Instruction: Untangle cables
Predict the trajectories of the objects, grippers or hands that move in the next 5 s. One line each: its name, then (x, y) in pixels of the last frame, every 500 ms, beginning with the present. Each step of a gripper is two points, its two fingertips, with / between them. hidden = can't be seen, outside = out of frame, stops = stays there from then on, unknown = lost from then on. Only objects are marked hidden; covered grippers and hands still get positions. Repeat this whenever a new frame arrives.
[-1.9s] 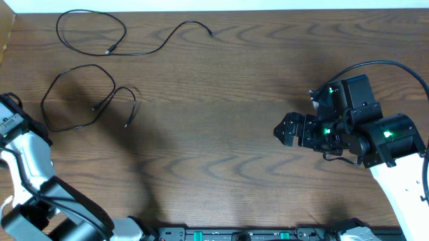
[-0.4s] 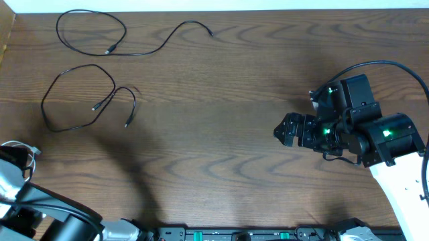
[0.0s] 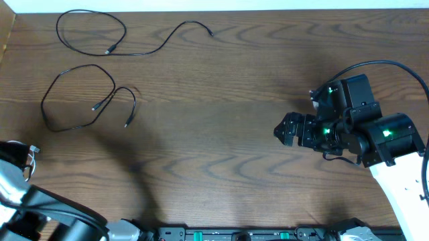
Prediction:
robot's left gripper: (13, 167)/(18, 148) (99, 83)/(120, 73) (134, 135)/(164, 136) (113, 192)/(152, 197) (113, 205)/(154, 209) (118, 224)/(157, 226) (119, 228)/(158, 229) stops
robot's right gripper: (275, 132)/(308, 139) (278, 137)/(311, 141) (277, 137)/(311, 140) (275, 137)/(308, 136) (297, 167)/(335, 158) (299, 167)/(336, 163) (299, 168)/(336, 165) (305, 151)/(340, 146) (304, 149)/(338, 137) (308, 137)/(344, 126) (311, 136)/(348, 129)

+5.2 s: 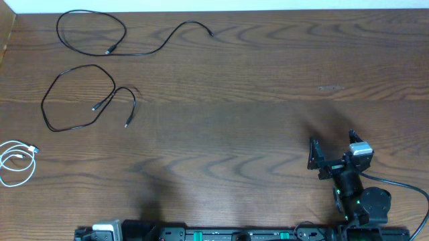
robot's left gripper: (119, 228)/(158, 229) (119, 228)/(158, 229) (119, 228)/(158, 229) (119, 228)/(158, 229) (119, 228)/(158, 229) (119, 228)/(158, 229) (119, 228)/(158, 229) (119, 229)/(158, 230) (115, 199)/(156, 206) (118, 167)/(159, 174) (126, 147)/(164, 153)

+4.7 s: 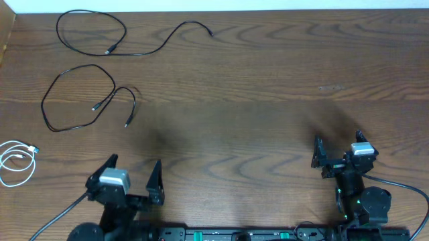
robot's left gripper: (119, 154)/(160, 161) (129, 141)/(166, 147) (128, 130)/(165, 137) (125, 128)/(161, 131) (128, 135)/(162, 136) stops

